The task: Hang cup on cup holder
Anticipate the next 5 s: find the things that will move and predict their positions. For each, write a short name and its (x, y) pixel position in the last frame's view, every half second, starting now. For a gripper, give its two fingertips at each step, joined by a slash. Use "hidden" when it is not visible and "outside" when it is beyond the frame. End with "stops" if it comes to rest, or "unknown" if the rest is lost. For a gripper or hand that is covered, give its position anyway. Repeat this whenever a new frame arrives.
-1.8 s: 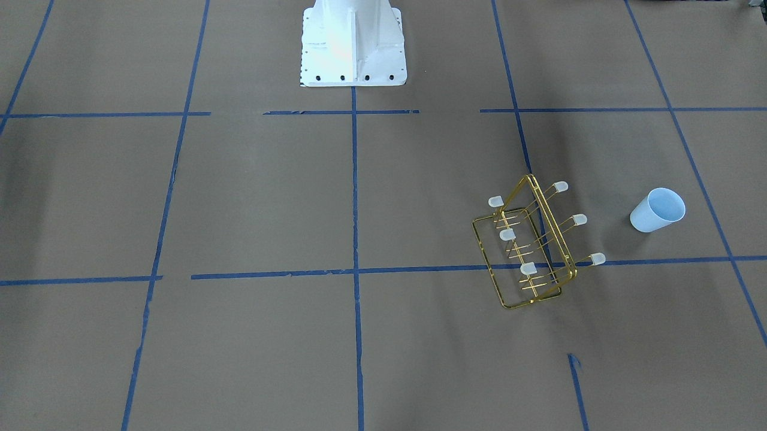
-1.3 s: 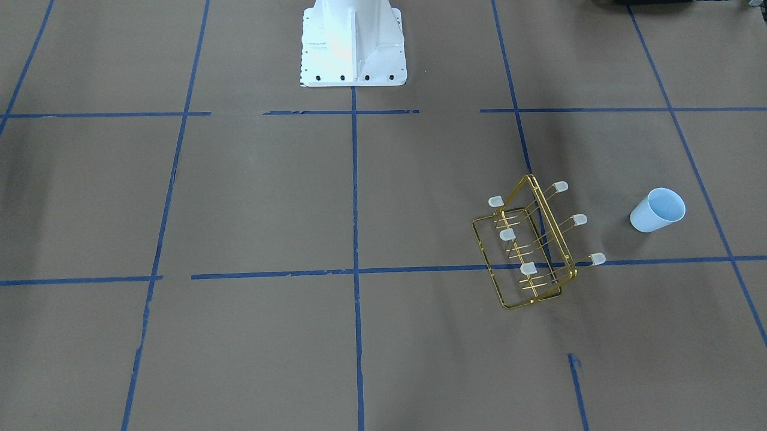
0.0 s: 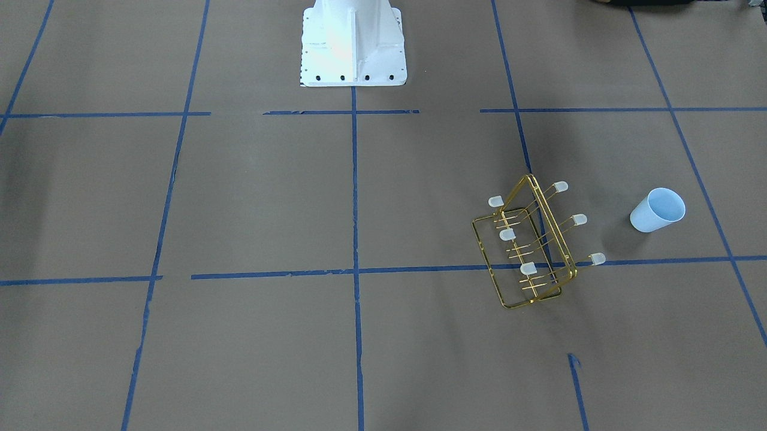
robot's left gripper: outside outside outside outside/(762, 188) outside/(721, 186) (746, 182)/(699, 179) (710, 188)/(667, 189) (702, 190)/(662, 196) (690, 187)/(651, 193) (683, 187)/(645, 194) (679, 191)/(641, 198)

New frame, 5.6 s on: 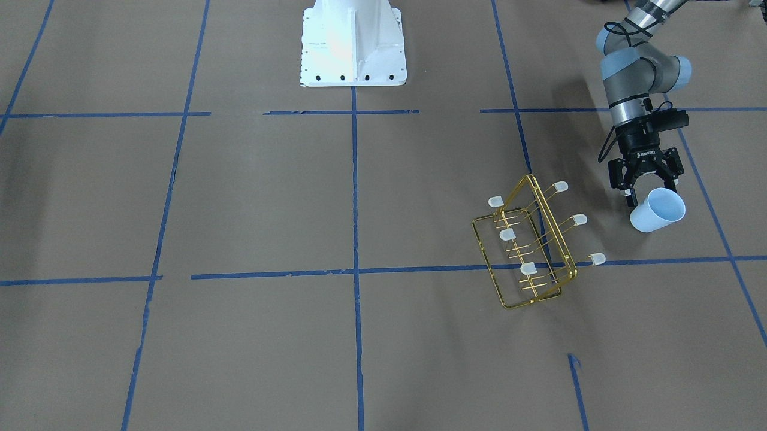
light blue cup: (658, 210) (658, 210) (659, 210) (663, 210) (664, 210) (664, 211) (662, 211) (652, 206) (642, 201) (644, 193) (653, 183)
robot's left gripper: (671, 199)/(634, 207) (669, 203)/(632, 211) (668, 207)/(631, 215) (680, 210)/(644, 220) (674, 216)/(639, 227) (676, 219)/(641, 229) (671, 225)/(645, 233) (666, 226)/(641, 233) (648, 221)/(620, 222) (636, 216)/(607, 212) (647, 206)/(613, 203)

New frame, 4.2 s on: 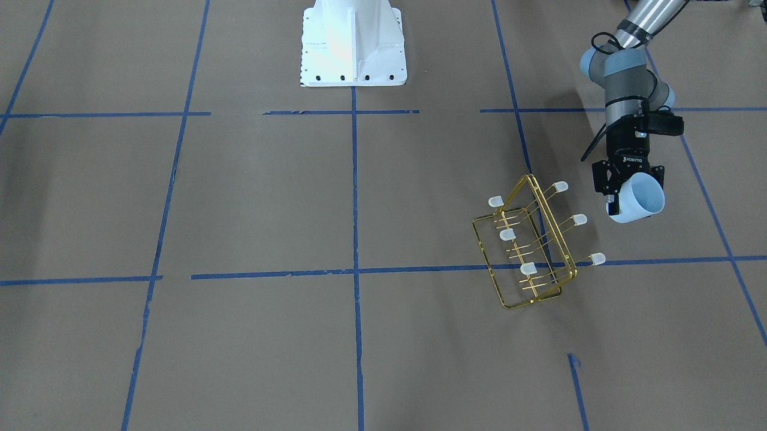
light blue cup: (638, 199) (647, 189) (656, 179) (666, 170) (675, 162) (684, 154) (695, 144) (695, 145) (677, 149) (642, 154) (606, 159)
robot's left gripper: (643, 218)/(614, 216) (634, 213)/(604, 209) (656, 200)/(619, 198) (693, 186)/(653, 194) (706, 172)/(670, 186) (715, 165)/(680, 182) (720, 149)/(695, 171) (710, 147)/(712, 164) (687, 161)/(709, 167) (652, 171)/(678, 172) (603, 167)/(631, 166)

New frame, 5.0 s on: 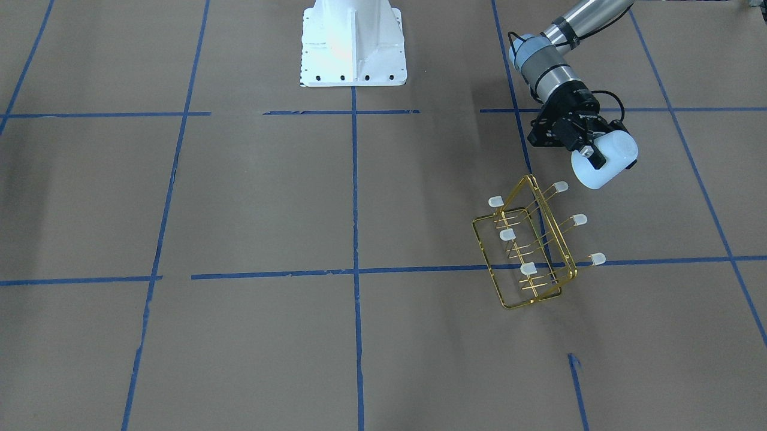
light blue cup: (604, 159) (593, 161) (582, 162) (587, 166) (586, 170) (580, 174) (575, 178) (573, 179) (572, 180) (568, 183) (558, 191)
robot's left gripper: (602, 167)/(630, 166) (578, 171)/(606, 170) (575, 170)/(603, 169) (588, 173)/(616, 173) (579, 181)/(607, 179) (576, 185)/(604, 183) (572, 186)/(600, 184) (569, 187)/(597, 186) (568, 188)/(596, 187) (568, 188)/(595, 187) (559, 185)/(598, 184)

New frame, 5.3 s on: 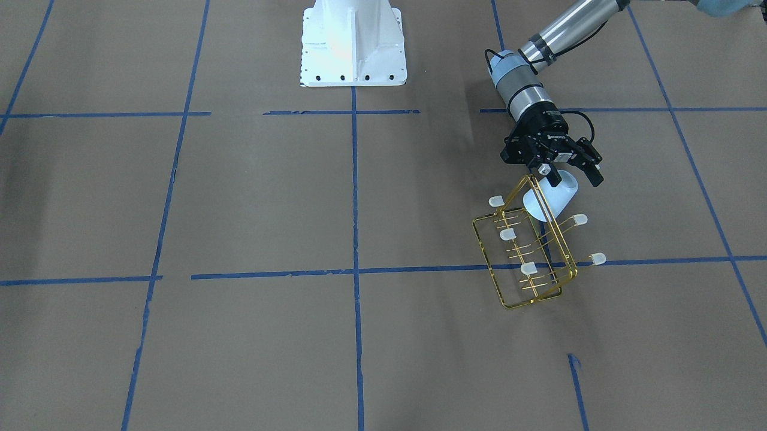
robot's left gripper: (558, 185)/(597, 184) (552, 179)/(594, 179) (551, 172)/(597, 174) (556, 152)/(604, 159) (566, 132)/(612, 146) (562, 122)/(608, 140) (574, 111)/(608, 140) (625, 108)/(634, 147) (709, 109)/(678, 153) (714, 169)/(668, 184) (751, 215)/(708, 205)

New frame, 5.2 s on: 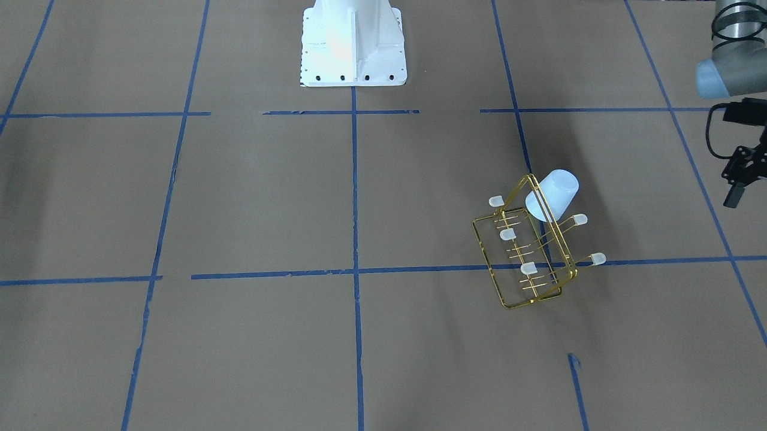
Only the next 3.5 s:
robot's left gripper: outside/(731, 209) outside outside outside outside outside outside outside

